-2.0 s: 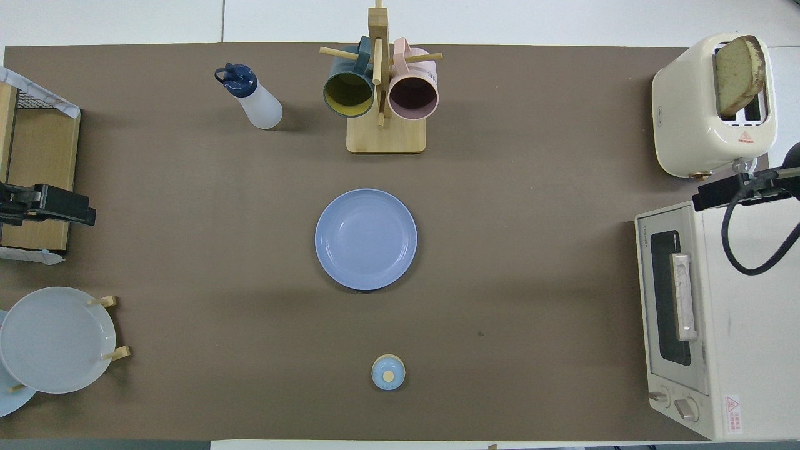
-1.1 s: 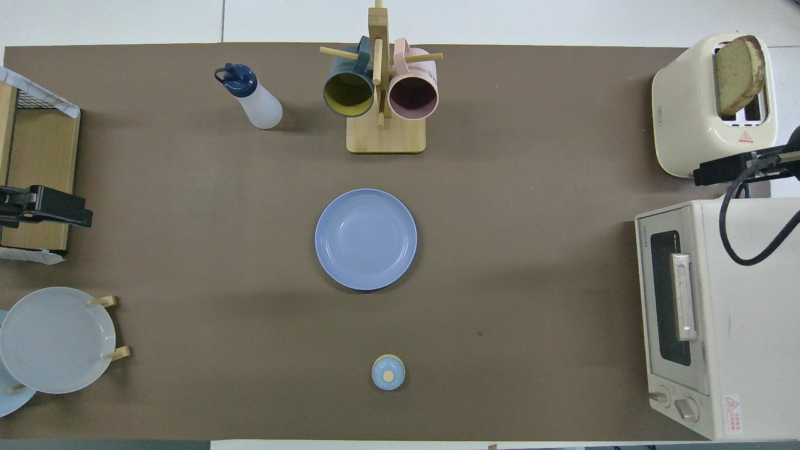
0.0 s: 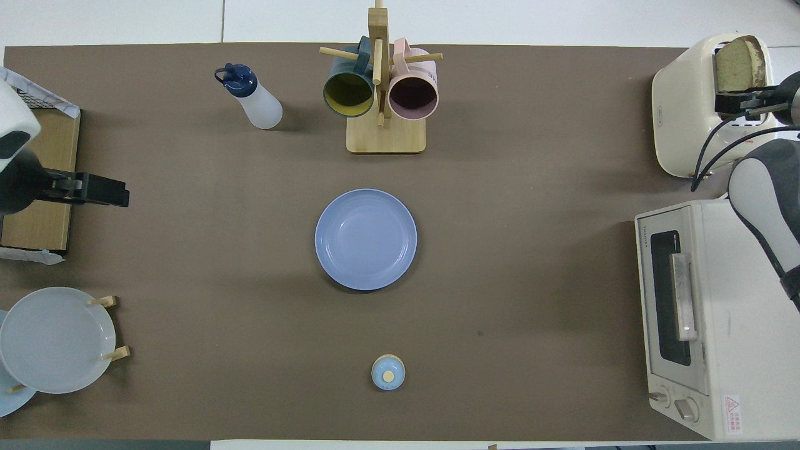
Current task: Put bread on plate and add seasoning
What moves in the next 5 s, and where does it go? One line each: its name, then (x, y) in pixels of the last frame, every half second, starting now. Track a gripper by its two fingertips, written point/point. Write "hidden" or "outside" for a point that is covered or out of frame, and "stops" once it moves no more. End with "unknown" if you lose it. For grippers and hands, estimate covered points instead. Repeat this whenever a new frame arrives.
slice of bread: (740, 75) (744, 76) (747, 73) (694, 90) (573, 140) (372, 217) (345, 231) (344, 240) (353, 237) (361, 227) (361, 226)
robot's left gripper: (119, 197)/(53, 193) (195, 195)/(135, 189) (246, 174)/(193, 169) (266, 156)/(220, 156) (277, 153)/(234, 153) (283, 128)/(239, 130) (283, 111)/(239, 114) (281, 110)/(238, 113) (276, 95)/(232, 99) (274, 88)/(230, 91) (267, 79)/(223, 84)
robot's right gripper: (783, 85)/(722, 94) (767, 79)/(754, 83) (776, 72)/(770, 74) (691, 97)/(686, 100) (487, 192)/(482, 194) (367, 240)/(362, 241) (356, 240)/(352, 240) (352, 257)/(348, 257) (365, 250)/(361, 250) (370, 237)/(367, 237) (366, 237)/(363, 237)

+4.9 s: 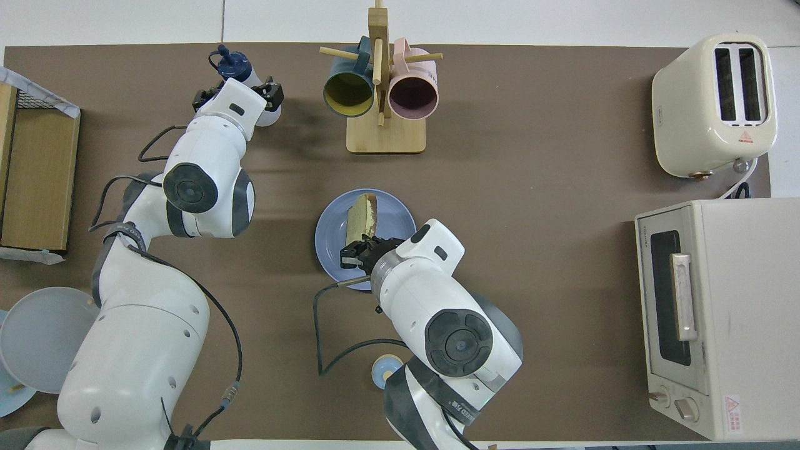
slice of bread: (361, 225) (360, 230) (364, 231) (375, 233) stops
white squeeze bottle with blue cap: (250, 90) (250, 91) (246, 89) (236, 78) (218, 71) (198, 105) (226, 172) (258, 233) (268, 262) (271, 272) (271, 273)
robot's left gripper: (267, 78)/(223, 82) (267, 84)/(237, 87) (262, 83)/(238, 85) (251, 72)/(230, 74) (230, 73)/(206, 71) (218, 114)/(194, 104) (223, 192)/(206, 172) (261, 255)/(251, 230) (272, 285)/(266, 259) (275, 293)/(270, 266) (275, 293)/(270, 266)
robot's right gripper: (368, 237)/(364, 238) (371, 243)/(367, 243) (394, 247)/(361, 250) (434, 217)/(385, 221) (423, 223)/(372, 229) (428, 221)/(372, 213) (403, 237)/(348, 215) (402, 246)/(345, 223) (374, 233)/(331, 215) (332, 254)/(297, 244) (327, 254)/(301, 246)

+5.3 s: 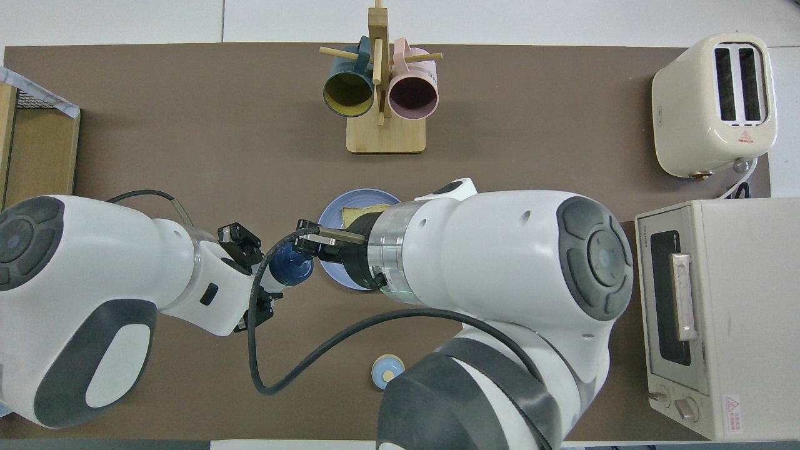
white squeeze bottle with blue cap: (271, 273) (271, 273) (271, 272) (271, 269) (269, 265) (268, 261) (261, 255) (260, 258) (264, 264) stops
robot's left gripper: (275, 292)/(270, 265) (275, 292)/(270, 265) (274, 291)/(269, 264) (275, 288)/(270, 261) (275, 283)/(269, 256) (275, 282)/(269, 255) (271, 276)/(264, 249) (267, 276)/(260, 250) (273, 290)/(268, 263) stops
robot's right gripper: (326, 250)/(304, 244) (320, 249)/(306, 245) (313, 254)/(303, 252) (315, 250)/(306, 247) (317, 240)/(308, 235) (316, 237)/(308, 231) (310, 219)/(302, 213) (310, 211)/(293, 197) (317, 195)/(296, 175) (332, 221)/(308, 208) (332, 238)/(309, 231)

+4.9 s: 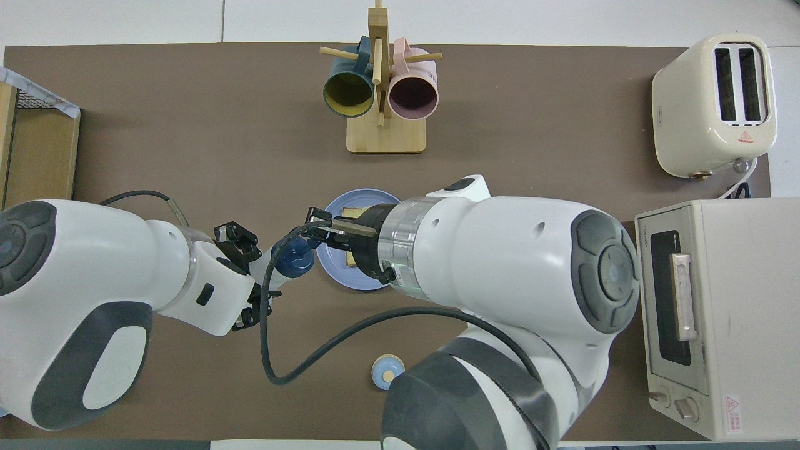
white squeeze bottle with blue cap: (269, 269) (269, 269) (269, 269) (269, 269) (269, 269) (266, 266) (265, 256) (281, 248) (294, 243) (289, 235) (275, 225)
robot's left gripper: (273, 290)/(268, 263) (273, 290)/(268, 263) (273, 290)/(267, 263) (273, 290)/(267, 263) (273, 290)/(268, 264) (271, 288)/(265, 261) (264, 271)/(258, 244) (283, 255)/(279, 230) (281, 249)/(280, 225) (271, 239)/(274, 216) (246, 231)/(251, 207)
robot's right gripper: (335, 235)/(312, 227) (330, 238)/(310, 232) (321, 236)/(318, 235) (327, 226)/(324, 225) (354, 219)/(327, 209) (530, 201)/(473, 195) (729, 216)/(656, 212) (736, 223)/(665, 221) (739, 221)/(668, 220) (748, 217)/(678, 217) (775, 210)/(706, 212)

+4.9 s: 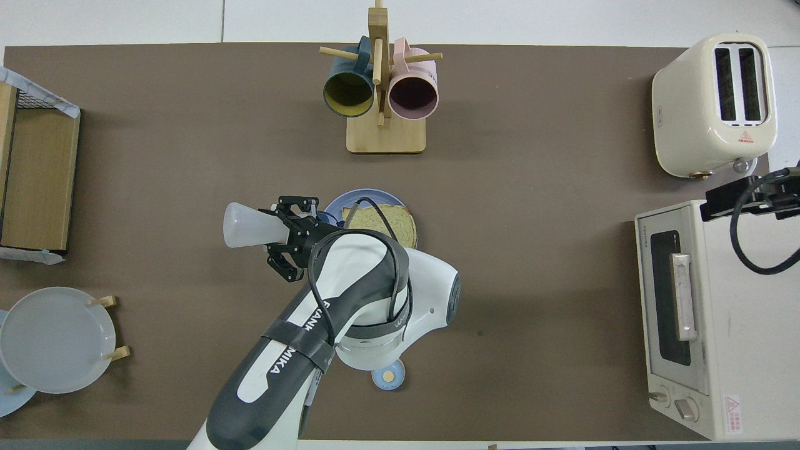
white squeeze bottle with blue cap: (275, 229) (275, 214) (304, 232) (275, 214) (273, 208) (289, 212) (298, 217) (283, 208) (235, 167) (195, 133) (195, 113)
robot's left gripper: (250, 232)/(255, 208) (253, 216)/(257, 193) (286, 236)/(294, 213) (236, 207)/(241, 184) (275, 221)/(283, 198) (256, 210)/(262, 187) (288, 225)/(296, 202) (260, 211)/(263, 186) (205, 192)/(193, 165) (195, 165)/(173, 144) (206, 120)/(179, 109)

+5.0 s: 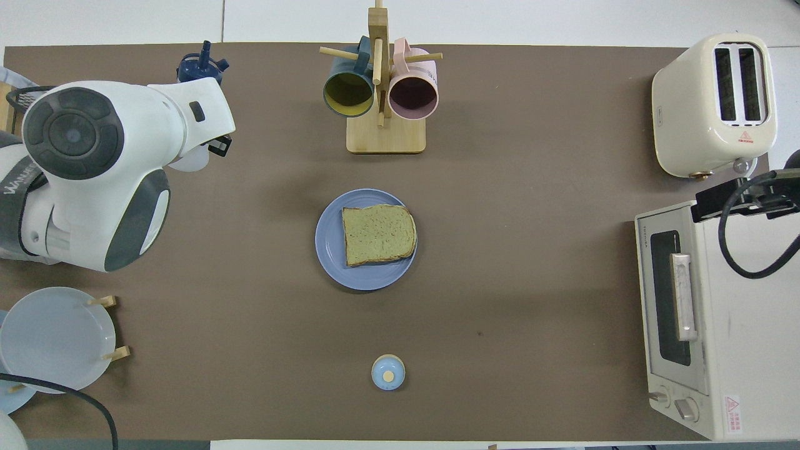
white squeeze bottle with blue cap: (195, 114) (201, 107) (216, 104) (234, 102) (243, 98) (244, 99) (245, 100) (246, 108) stops
robot's left gripper: (207, 123)/(180, 112) (221, 105)/(195, 103) (239, 99)/(216, 97) (251, 100)/(230, 98) (260, 94)/(239, 92) (261, 96)/(242, 93) (265, 100)/(236, 96) (268, 110)/(225, 104) (258, 127)/(214, 122) (290, 160)/(246, 155) (306, 161)/(257, 163)
robot's right gripper: (765, 210)/(696, 213) (756, 210)/(687, 215) (748, 210)/(679, 216) (748, 210)/(679, 216) (748, 210)/(679, 216) (748, 210)/(679, 216) (748, 210)/(679, 216) (740, 206)/(671, 213) stops

